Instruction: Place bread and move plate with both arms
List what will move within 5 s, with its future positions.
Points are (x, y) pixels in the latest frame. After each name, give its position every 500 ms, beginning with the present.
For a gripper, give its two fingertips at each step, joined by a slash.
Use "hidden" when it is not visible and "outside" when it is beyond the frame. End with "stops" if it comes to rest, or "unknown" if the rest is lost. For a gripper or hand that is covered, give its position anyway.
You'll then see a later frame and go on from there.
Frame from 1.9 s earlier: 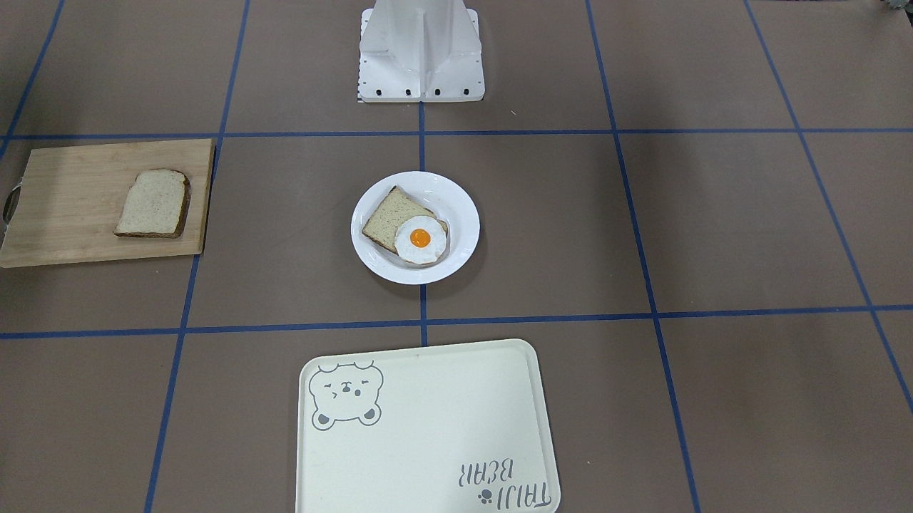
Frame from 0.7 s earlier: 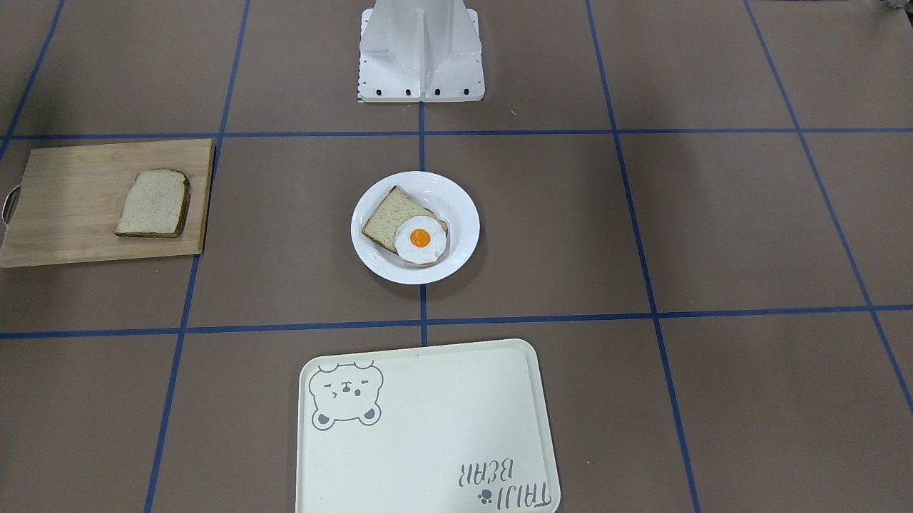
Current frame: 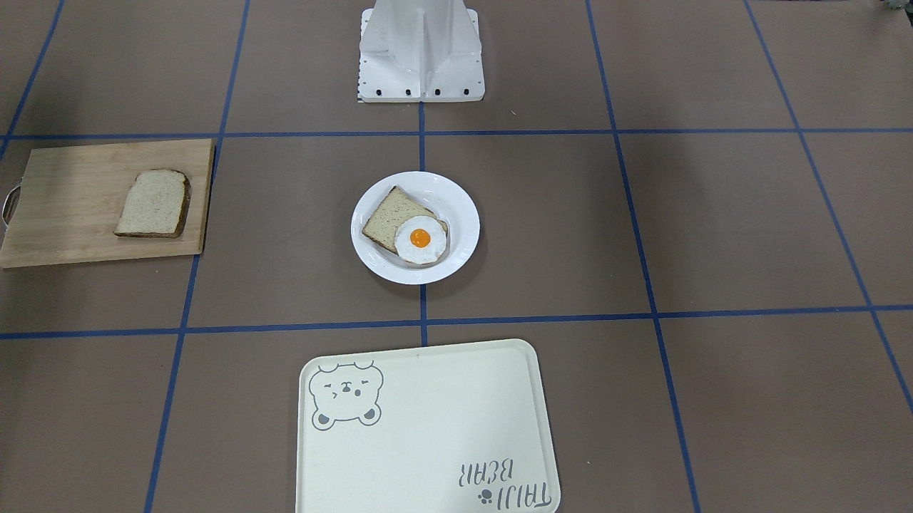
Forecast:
robot's right gripper: outside outside (80, 202)/(36, 205) (131, 210)/(95, 210) (139, 212)/(107, 212) (137, 212)/(109, 212) (136, 211)/(125, 212) (136, 209)/(131, 209) (125, 202)/(124, 202) (125, 195)/(124, 195) (116, 186)/(115, 186)

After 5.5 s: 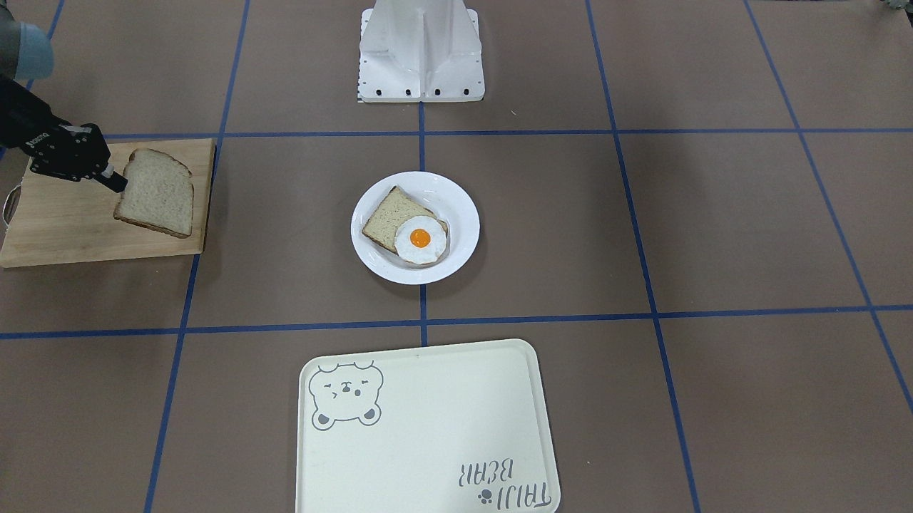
plain bread slice: (155, 192) (249, 209) (356, 198) (390, 204) (406, 216) (421, 227) stops
robot's left gripper: outside outside outside outside outside outside outside (897, 219)/(841, 192) (732, 208)/(694, 184) (586, 208)/(551, 189) (513, 199)/(484, 184)
robot's right gripper: (123, 189)/(123, 189) (220, 210)/(219, 211) (354, 196)/(354, 197) (395, 211)/(395, 212) (394, 231)/(393, 232) (400, 234)/(377, 254) (312, 287)/(262, 307) (113, 341)/(45, 348) outside outside outside

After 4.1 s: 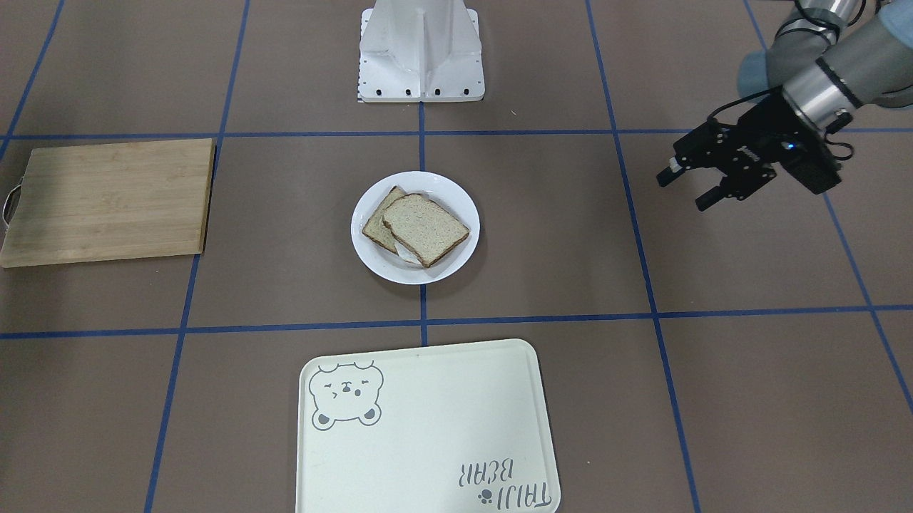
plain bread slice: (425, 229) (425, 229) (425, 229) (425, 229) (424, 229) (406, 220) (405, 258) (411, 311) (416, 364) (438, 420) (449, 435)
white round plate: (415, 227) (415, 227) (415, 227) (415, 227) (413, 228) (403, 226) (405, 265) (411, 316) (416, 367) (437, 420) (447, 437)
square bread slice: (404, 222) (404, 222) (404, 222) (404, 222) (401, 224) (390, 219) (390, 258) (394, 311) (398, 364) (421, 422) (432, 442)
fried egg: (421, 239) (421, 239) (421, 239) (421, 239) (418, 239) (403, 232) (403, 270) (409, 323) (414, 377) (437, 431) (449, 449)
robot's left gripper: (696, 207)/(660, 184) (561, 206)/(527, 188) (497, 199)/(471, 186) (468, 203)/(452, 196) (463, 206)/(450, 200) (449, 202)/(447, 201) (439, 194)/(438, 193) (447, 229)/(446, 228) (451, 326)/(450, 327) (468, 375)/(467, 376) (488, 350)/(472, 354)

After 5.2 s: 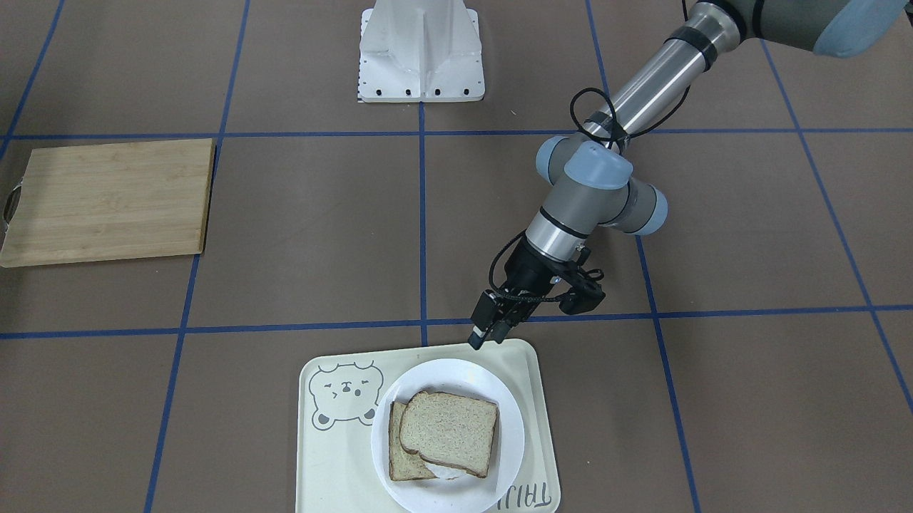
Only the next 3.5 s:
robot's left gripper: (510, 326)/(479, 330) (634, 312)/(582, 304) (846, 311)/(780, 293) outside outside outside outside outside

